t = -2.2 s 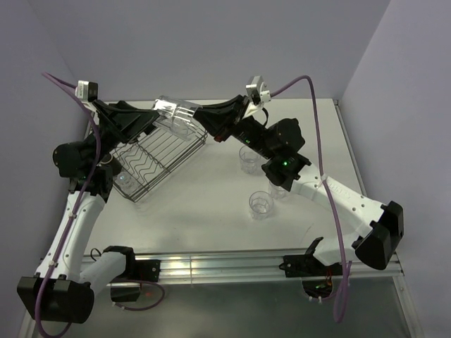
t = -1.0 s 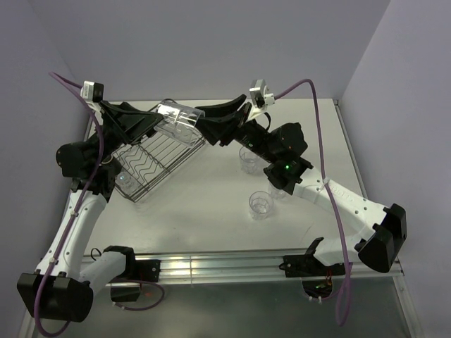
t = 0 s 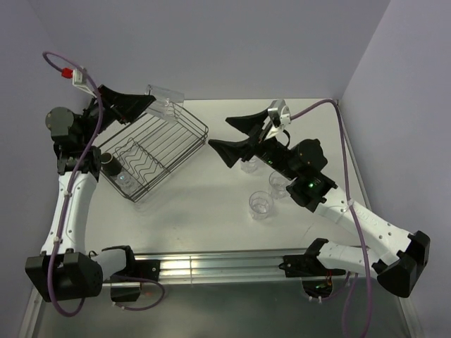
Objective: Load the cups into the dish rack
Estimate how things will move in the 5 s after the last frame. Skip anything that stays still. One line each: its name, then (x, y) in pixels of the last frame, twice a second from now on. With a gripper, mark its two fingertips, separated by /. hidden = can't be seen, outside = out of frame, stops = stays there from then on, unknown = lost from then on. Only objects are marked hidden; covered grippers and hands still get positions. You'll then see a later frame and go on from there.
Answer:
clear plastic cup: (164, 103) (152, 100) (155, 112) (161, 117) (166, 120) stops
robot's left gripper: (148, 96)/(153, 96) (137, 90)/(155, 91) (145, 108)/(163, 111) (149, 107)/(167, 110) (156, 116)/(173, 119) (157, 115)/(174, 118) (159, 114)/(176, 117) (161, 115)/(178, 117) (160, 115)/(177, 117) (159, 115)/(180, 118) (144, 80)/(170, 85)
robot's right gripper: (209, 138)/(226, 118) (224, 136)/(244, 121) (228, 139)/(248, 124) (232, 138)/(253, 124) (234, 137)/(255, 123) (235, 136)/(256, 123) (235, 136)/(255, 123) (234, 137)/(255, 123) (234, 137)/(255, 123) (234, 136)/(255, 123) (239, 137)/(260, 122)

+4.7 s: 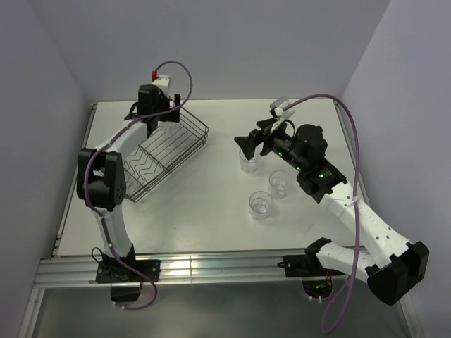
clear plastic cup: (250, 159) (250, 159) (250, 159) (250, 159) (249, 160) (248, 140) (248, 106) (234, 113) (216, 140) (211, 150) (210, 152)
robot's left gripper: (156, 109)/(178, 112) (144, 83)/(170, 91) (156, 118)/(178, 128) (160, 128)/(181, 135) (161, 129)/(181, 136) (160, 129)/(180, 134) (169, 121)/(176, 123) (178, 128)/(176, 131) (188, 135)/(184, 140) (195, 141)/(189, 145) (199, 146)/(194, 147)
robot's right gripper: (235, 137)/(256, 122) (240, 134)/(261, 119) (246, 141)/(263, 129) (252, 156)/(263, 149) (256, 155)/(258, 153) (256, 146)/(256, 146) (270, 81)/(270, 81) (245, 114)/(245, 114) (236, 130)/(236, 130) (228, 142)/(228, 142) (225, 148)/(225, 148)

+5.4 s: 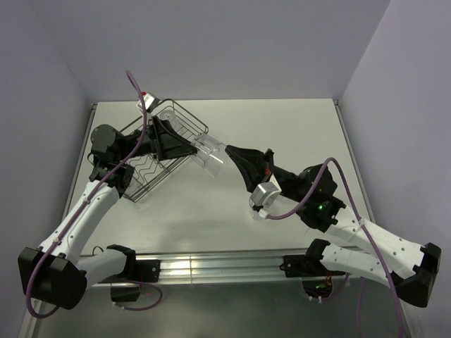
clear plastic cup: (209, 154) (209, 152) (209, 150) (183, 131) (156, 113) (147, 119) (146, 127) (148, 130) (150, 132) stops
robot's left gripper: (201, 148)/(197, 149) (201, 146)/(197, 147) (196, 143)/(193, 143) (163, 105)/(170, 106) (139, 105)/(155, 105) (136, 115)/(153, 116) (135, 123)/(152, 125) (137, 127)/(154, 129) (141, 129)/(157, 131) stops
robot's right gripper: (226, 147)/(226, 147) (224, 151)/(228, 143) (221, 158)/(235, 132) (226, 158)/(244, 130) (229, 151)/(245, 123) (235, 142)/(254, 117) stops

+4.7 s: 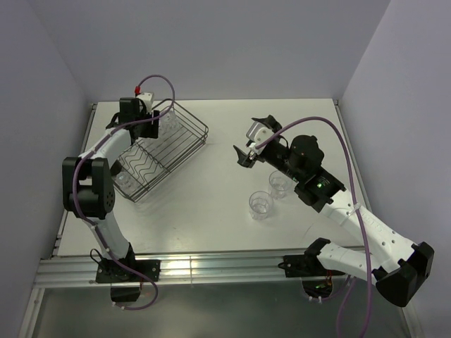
clear plastic cup: (280, 184) (280, 184) (280, 184) (280, 184) (280, 184) (280, 184) (280, 184) (280, 180) (274, 121) (243, 132) (226, 147)
robot's left gripper: (141, 129)/(157, 131) (141, 129)/(158, 132) (138, 126)/(161, 129) (132, 105)/(158, 112) (154, 128)/(174, 141) (164, 134)/(182, 147) (166, 136)/(183, 149) (167, 138)/(184, 149) (169, 133)/(187, 143) (181, 135)/(191, 147) (190, 142)/(192, 147)
robot's right gripper: (234, 144)/(251, 119) (234, 145)/(251, 119) (234, 145)/(251, 120) (246, 140)/(265, 118) (272, 148)/(286, 130) (281, 173)/(291, 160) (284, 175)/(287, 170) (286, 171)/(286, 171) (291, 106)/(291, 106) (258, 129)/(258, 129) (245, 142)/(245, 142)

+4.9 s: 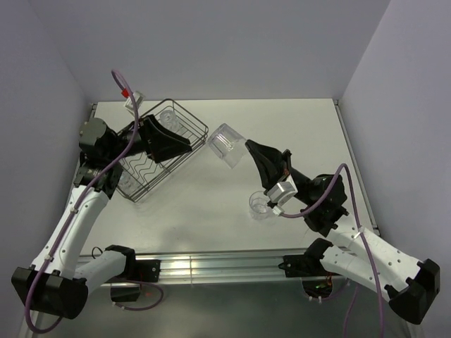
clear plastic cup: (228, 145) (220, 153) (214, 159) (211, 161) (209, 163) (205, 151) (187, 126) (174, 113) (175, 122) (177, 132) (179, 133)
robot's left gripper: (189, 141)/(191, 146) (196, 146)/(194, 150) (202, 150)/(196, 155) (203, 151)/(199, 156) (204, 153)/(201, 156) (202, 152)/(201, 155) (173, 112)/(182, 113) (165, 107)/(183, 114) (163, 118)/(180, 125) (168, 125)/(184, 131) (171, 125)/(187, 131)
robot's right gripper: (246, 141)/(246, 141) (237, 149)/(237, 149) (232, 153)/(232, 153) (228, 156)/(228, 156) (227, 156)/(227, 156) (223, 161)/(238, 142) (232, 161)/(252, 138) (256, 144)/(276, 123) (262, 155)/(283, 141) (257, 152)/(278, 139) (256, 153)/(276, 139)

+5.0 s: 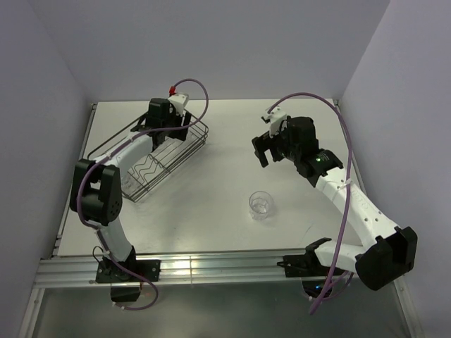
clear plastic cup: (261, 205) (261, 205) (261, 205) (261, 205) (261, 205) (261, 205) (261, 205) (261, 205) (261, 203) (260, 188) (252, 143)
robot's left gripper: (171, 125)/(187, 131) (174, 126)/(190, 132) (178, 128)/(193, 134) (178, 128)/(193, 135) (176, 127)/(196, 135) (167, 101)/(191, 110) (160, 110)/(183, 122) (153, 118)/(176, 126) (154, 118)/(176, 126) (156, 121)/(178, 128) (162, 120)/(181, 126)
robot's right gripper: (256, 152)/(276, 139) (254, 151)/(275, 137) (253, 151)/(274, 138) (253, 151)/(273, 137) (253, 149)/(273, 135) (253, 152)/(272, 137) (260, 179)/(270, 160) (261, 196)/(268, 181) (262, 197)/(265, 191) (265, 189)/(265, 189) (261, 126)/(261, 126)

